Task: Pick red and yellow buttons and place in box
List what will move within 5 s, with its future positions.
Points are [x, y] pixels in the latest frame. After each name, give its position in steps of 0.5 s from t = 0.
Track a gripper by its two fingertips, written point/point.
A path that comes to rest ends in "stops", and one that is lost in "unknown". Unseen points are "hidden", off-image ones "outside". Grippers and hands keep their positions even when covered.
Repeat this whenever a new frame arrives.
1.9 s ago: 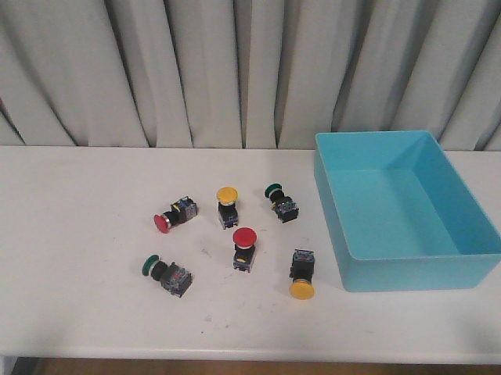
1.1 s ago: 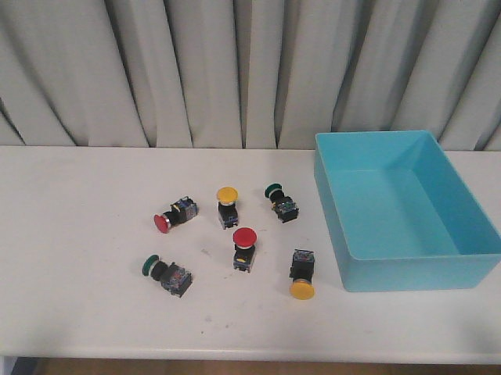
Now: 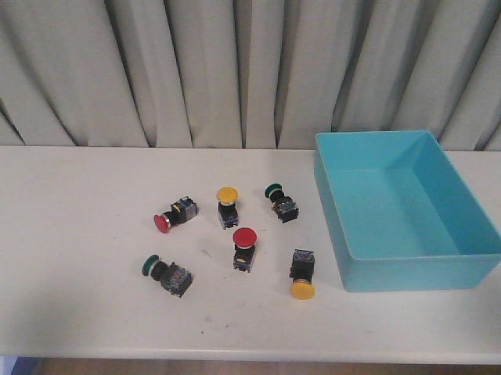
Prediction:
red push button: [244, 249] [244, 249] [244, 249] [244, 249] [244, 249] [244, 249] [244, 249] [244, 249] [239, 246] [157, 229] [131, 241]
robot's left gripper: outside outside outside outside [112, 240]/[140, 270] [220, 234]/[243, 260] [232, 223]/[258, 242] [236, 238]/[257, 252] [236, 234]/[252, 244] [172, 190]/[191, 204] [112, 227]/[131, 241]
robot's right gripper: outside outside outside [494, 282]/outside [497, 282]/outside [498, 283]/outside [498, 283]/outside [498, 283]/outside [498, 283]/outside [498, 284]/outside [469, 296]/outside

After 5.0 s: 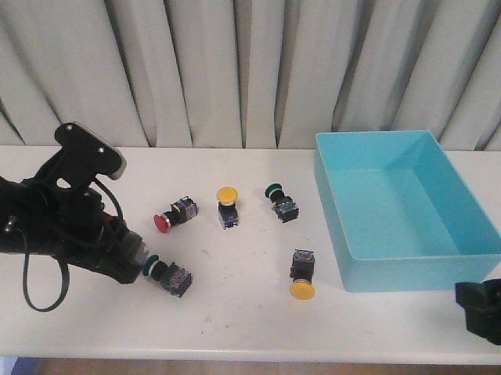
red push button: [130, 241] [194, 255] [234, 268] [235, 273] [234, 275] [241, 282] [344, 240] [418, 212] [419, 227] [412, 240] [409, 242]
robot's left gripper: [111, 226]/[130, 241] [207, 240]/[212, 269] [237, 242]/[235, 279] [239, 247]/[235, 285] [239, 250]/[235, 288] [240, 240]/[234, 298] [195, 245]/[191, 301] [181, 247]/[178, 301] [181, 247]/[178, 301] [181, 247]/[178, 301] [181, 253]/[177, 308]
robot's right gripper: [471, 295]/outside [376, 308]/[395, 279] [285, 315]/[287, 267] [242, 312]/[241, 262] [237, 305]/[236, 273] [237, 304]/[236, 275] [335, 274]/[341, 254] [437, 232]/[456, 231] [408, 240]/[424, 239] [401, 257]/[422, 256] [392, 193]/[422, 189]

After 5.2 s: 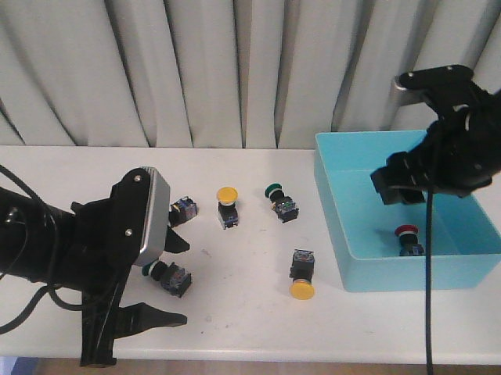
yellow push button: [228, 207] [228, 207] [228, 207] [228, 207] [228, 207] [229, 207] [226, 203] [214, 199] [184, 209] [153, 219] [226, 273]
robot's left gripper: [180, 257]/[177, 312] [172, 229]/[186, 265] [181, 219]/[199, 248] [207, 194]/[221, 223] [218, 195]/[230, 219] [226, 197]/[237, 218] [226, 193]/[234, 206] [215, 163]/[227, 174] [176, 128]/[193, 139] [135, 201]/[153, 214] [230, 254]/[235, 282]
robot's right gripper: [387, 193]/[420, 185] [431, 297]/[468, 285] [429, 289]/[466, 277] [426, 282]/[462, 269] [426, 282]/[461, 269] [424, 282]/[460, 269] [424, 282]/[460, 270] [424, 282]/[460, 270] [424, 282]/[460, 270] [423, 281]/[459, 268] [383, 300]/[409, 279]

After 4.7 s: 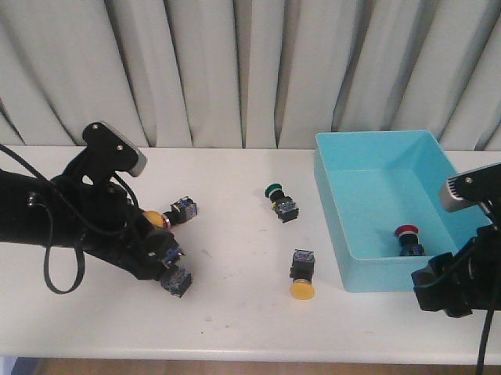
yellow push button: [164, 237] [251, 288] [259, 300] [264, 293] [311, 260] [357, 226] [381, 200] [383, 187] [373, 204] [369, 213] [369, 213]
robot's left gripper: [148, 222]/[164, 237] [249, 268]/[249, 301] [259, 278]/[255, 314] [263, 271]/[261, 307] [264, 266]/[261, 311] [233, 246]/[234, 303] [211, 228]/[218, 277] [211, 228]/[218, 277] [211, 229]/[218, 277] [211, 229]/[218, 277] [213, 236]/[218, 286]
robot's right gripper: [422, 281]/[457, 269] [360, 314]/[376, 283] [280, 344]/[283, 296] [268, 326]/[273, 288] [268, 324]/[272, 290] [321, 308]/[330, 281] [418, 210]/[441, 206] [372, 213]/[390, 210] [365, 228]/[382, 225] [369, 203]/[392, 200] [420, 206]/[451, 202]

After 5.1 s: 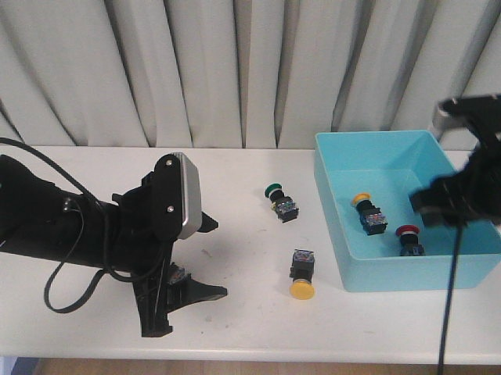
robot's left gripper: [213, 236]/[218, 286] [213, 236]/[218, 286] [214, 250]/[216, 271] [215, 260]/[215, 260] [215, 260]/[215, 260] [150, 205]/[150, 205] [1, 191]/[1, 191] outside outside outside outside
robot's right gripper: [428, 221]/[460, 216] [457, 305]/[492, 300] [478, 296]/[489, 295] [484, 301]/[484, 301] [485, 305]/[485, 305] stops

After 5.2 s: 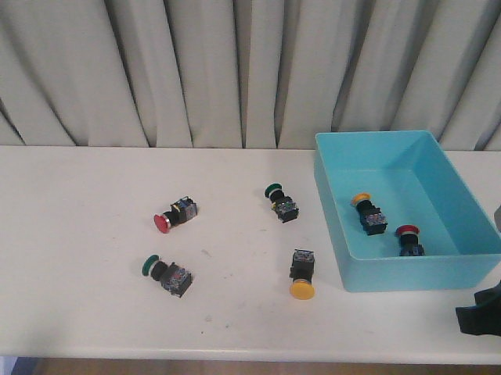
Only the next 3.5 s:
robot's right gripper: [485, 306]/[485, 306] [485, 306]/[485, 306] [485, 306]/[485, 306] [485, 306]/[485, 306] [488, 297]/[488, 297] outside outside outside

